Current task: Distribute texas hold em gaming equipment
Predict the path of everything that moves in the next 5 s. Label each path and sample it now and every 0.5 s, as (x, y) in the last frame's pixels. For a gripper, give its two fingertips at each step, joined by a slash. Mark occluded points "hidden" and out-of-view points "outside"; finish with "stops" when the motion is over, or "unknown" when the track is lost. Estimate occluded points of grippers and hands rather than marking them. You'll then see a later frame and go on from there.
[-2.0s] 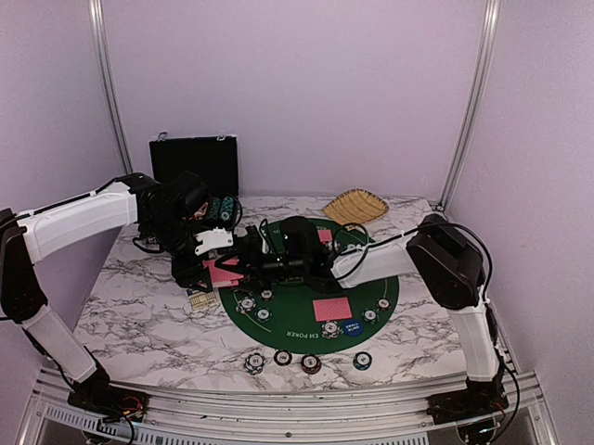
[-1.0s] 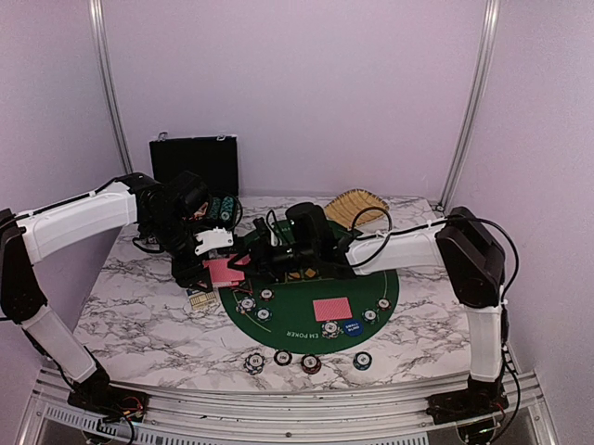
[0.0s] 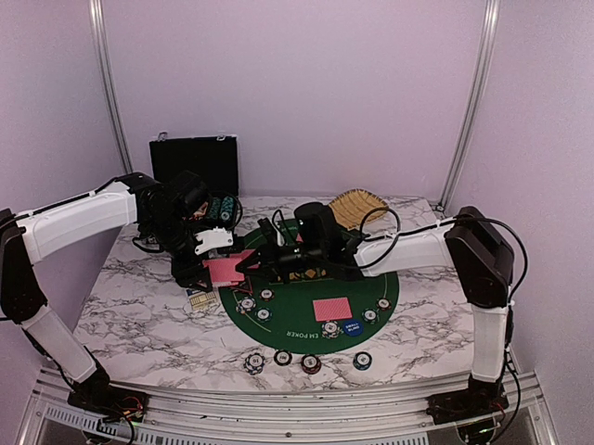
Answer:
red-backed playing card: (228, 270) (260, 274) (308, 281) (325, 290) (329, 296) (333, 301) stops
robot's right gripper: (238, 268)/(239, 269) (258, 262)/(258, 262) (319, 266)/(319, 266) (340, 297)/(340, 297) (346, 297)/(352, 299) (325, 267)/(346, 275) (249, 273)/(266, 288) (223, 269)/(238, 287) (206, 272)/(221, 291) (205, 270)/(221, 287) (217, 267)/(230, 281)

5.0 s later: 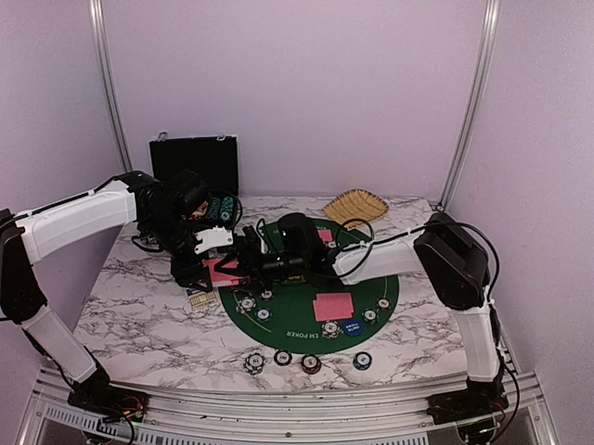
red-backed queen card: (222, 270) (230, 269) (239, 267) (258, 253) (283, 234) hidden hidden hidden hidden (286, 273) (286, 273)
robot's right gripper: (218, 268)/(230, 280) (230, 265)/(239, 274) (240, 266)/(242, 268) (258, 260)/(258, 260) (282, 222)/(283, 222) (290, 237)/(290, 237) (285, 259)/(286, 259) (281, 282)/(286, 269) (281, 283)/(297, 262) (303, 257)/(319, 256) (296, 264)/(311, 268)

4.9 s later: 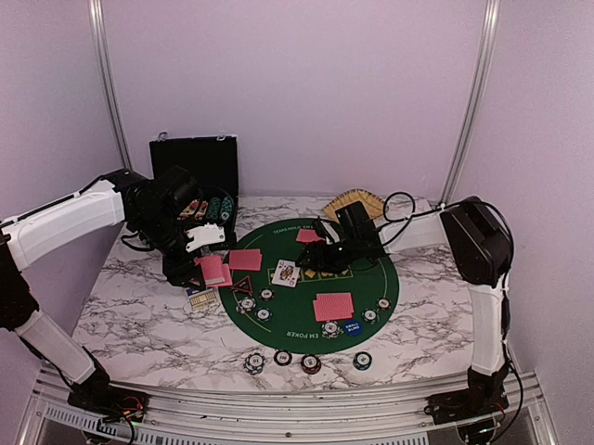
robot's right gripper: (297, 264)/(313, 268) (287, 260)/(301, 264) (281, 259)/(295, 264) (271, 235)/(287, 243) (230, 268)/(244, 281) (222, 272)/(235, 289) (241, 266)/(254, 283) (217, 261)/(229, 278) (208, 269)/(218, 288) (196, 270)/(206, 289) (206, 266)/(215, 280)

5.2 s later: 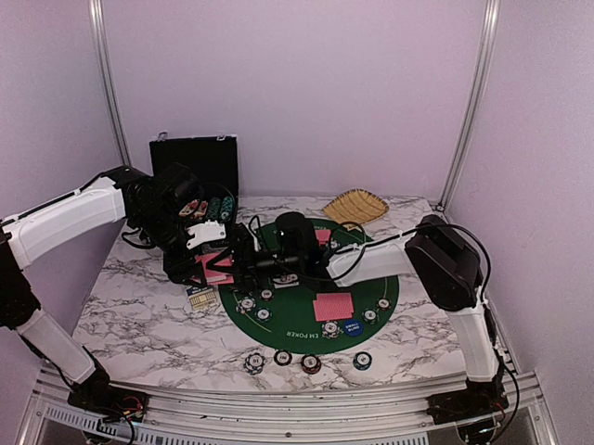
red-backed playing card: (217, 273) (217, 273) (204, 309) (192, 345) stops
red-backed playing card: (214, 265) (218, 264) (220, 264) (222, 263) (223, 263) (233, 257) (260, 247) (286, 241) hidden hidden hidden
robot's right gripper: (210, 265)/(219, 278) (220, 263)/(227, 272) (230, 260)/(233, 263) (236, 260)/(238, 263) (232, 257)/(234, 261) (237, 261)/(237, 261) (283, 237)/(283, 237) (298, 227)/(298, 227) (299, 242)/(299, 242) (297, 262)/(297, 262) (296, 280)/(296, 278)

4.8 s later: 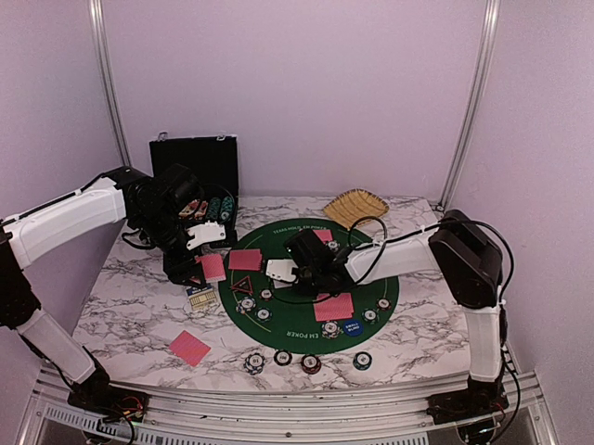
robot's right gripper: (296, 272)/(296, 272) (295, 290)/(298, 275) (300, 227)/(328, 207) (298, 223)/(320, 226) (246, 262)/(264, 275) (227, 261)/(241, 278) (213, 258)/(225, 277) (202, 266)/(214, 285) (199, 262)/(209, 282) (207, 262)/(217, 278) (216, 261)/(222, 271)

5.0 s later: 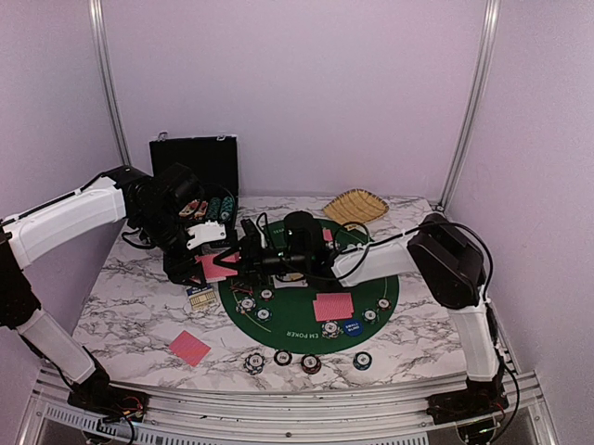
red-backed playing card: (218, 265) (218, 264) (219, 264) (234, 257) (280, 227) (300, 228) hidden hidden hidden hidden (298, 273)
robot's right gripper: (216, 261)/(222, 271) (222, 261)/(225, 266) (228, 259)/(229, 260) (241, 258)/(241, 258) (288, 218)/(288, 219) (303, 236)/(303, 236) (307, 257)/(307, 257) (301, 266)/(301, 266) (297, 284)/(300, 270) (311, 250)/(322, 239) (318, 276)/(326, 273)

